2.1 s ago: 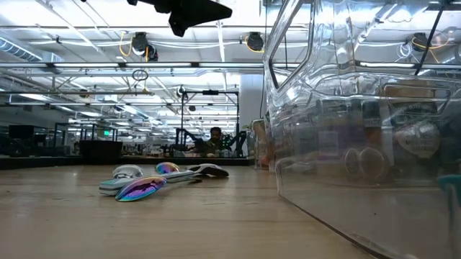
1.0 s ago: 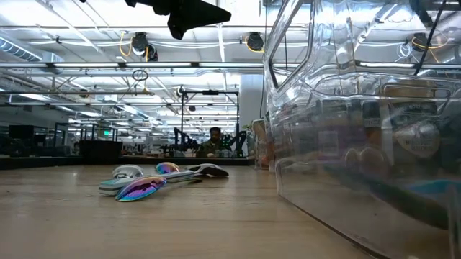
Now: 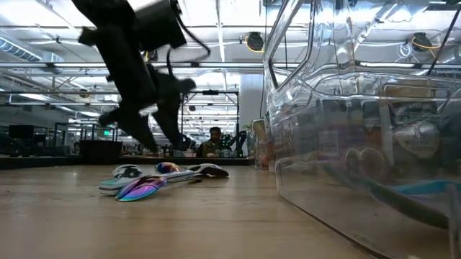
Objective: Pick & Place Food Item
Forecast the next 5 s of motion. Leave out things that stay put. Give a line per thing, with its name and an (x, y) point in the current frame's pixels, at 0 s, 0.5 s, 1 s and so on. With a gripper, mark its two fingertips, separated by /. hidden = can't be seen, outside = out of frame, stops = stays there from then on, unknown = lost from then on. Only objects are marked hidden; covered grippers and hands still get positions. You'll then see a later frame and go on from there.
small iridescent spoon: (166, 169) (155, 168) (144, 168) (144, 136) (147, 95) (150, 59) (157, 39) (164, 18) (175, 6) (193, 8) (202, 11)
silver spoon with pale handle: (128, 172) (117, 172) (105, 172) (101, 172) (98, 172) stops
robot's left gripper: (159, 151)/(179, 145) (145, 178)/(163, 177) (156, 176)/(161, 176) (180, 160)/(181, 160) (197, 59)/(198, 59) (160, 56)/(160, 55) outside outside outside outside outside

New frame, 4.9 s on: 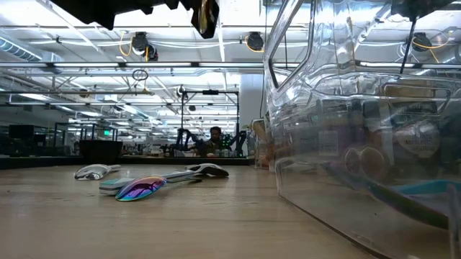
small iridescent spoon: (204, 11) (197, 9) (225, 4) hidden hidden hidden (403, 175) (398, 199) stops
silver spoon with pale handle: (96, 172) (96, 172) (96, 172) (96, 172) (96, 172) (96, 172) (96, 172) (96, 172) (95, 172) (92, 172) (90, 161)
robot's left gripper: outside outside outside (231, 1)/outside (230, 10)/outside (230, 10)/outside (230, 10)/outside (176, 93)/(184, 79) (95, 151)/(118, 151) (95, 175)/(116, 178) (110, 178)/(111, 178)

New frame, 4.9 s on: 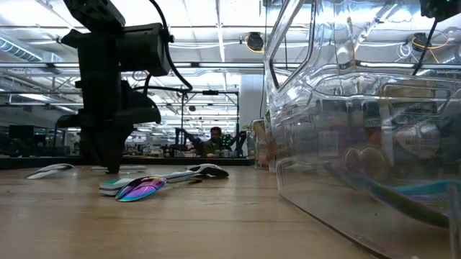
silver spoon with pale handle: (85, 170) (109, 127) (133, 85) (152, 69) (119, 42) (113, 29) (159, 26) (169, 24) (177, 26) (190, 31) (203, 35)
robot's left gripper: (109, 178)/(111, 178) (125, 163)/(126, 163) (160, 68)/(161, 68) (171, 56)/(171, 56) (136, 13)/(135, 11) outside outside outside outside outside outside

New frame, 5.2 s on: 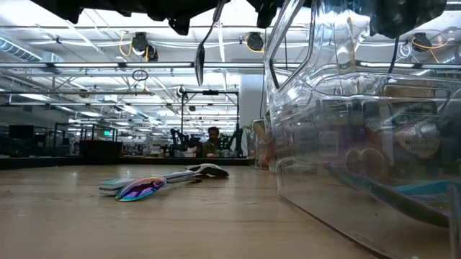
silver spoon with pale handle: (208, 37) (211, 35) (255, 34) (310, 33) (344, 32) hidden hidden hidden (407, 195) stops
robot's left gripper: outside outside (230, 4)/outside (230, 12)/outside (229, 17)/outside (229, 19)/outside (229, 20)/outside (228, 22)/outside (228, 23)/outside (228, 23)/outside (203, 88)/(205, 71)

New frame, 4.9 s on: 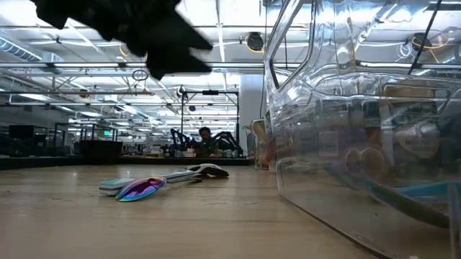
spoon with teal and white handle: (157, 179) (157, 179) (157, 179) (157, 179) (157, 179) (160, 179) (163, 179) (163, 179) (163, 179) (161, 177) (147, 176)
thin dark metal spoon: (196, 173) (196, 173) (196, 173) (196, 173) (196, 173) (198, 173) (200, 173) (200, 173) (199, 173) (194, 173) (184, 172)
robot's left gripper: (213, 67)/(213, 45) (171, 121)/(183, 112) (177, 138)/(188, 129) (176, 153)/(186, 152) (173, 164)/(187, 162) (172, 172)/(187, 171) (165, 168)/(177, 165) (205, 133)/(210, 115) (210, 171)/(197, 177) (187, 183)/(175, 195) (172, 182)/(158, 194)

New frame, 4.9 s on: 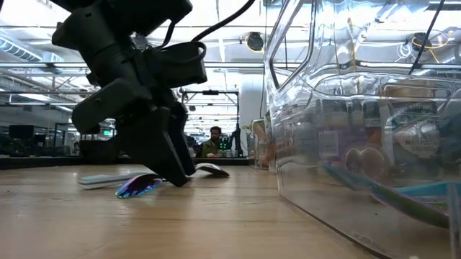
spoon with teal and white handle: (152, 176) (129, 174) (110, 172) (103, 172) (103, 172) (106, 172) (111, 172) (114, 172) (127, 144) (148, 71) (130, 40)
large iridescent spoon: (145, 184) (125, 182) (99, 181) (88, 181) stops
thin dark metal spoon: (187, 172) (172, 171) (163, 170) stops
robot's left gripper: (175, 183)/(162, 196) (154, 173)/(141, 185) (159, 141)/(152, 145) (167, 114)/(171, 107) (150, 144)/(158, 146) (146, 169)/(148, 172) (157, 165)/(160, 168) (155, 177)/(156, 179) (168, 150)/(168, 150) (188, 45)/(188, 44) outside

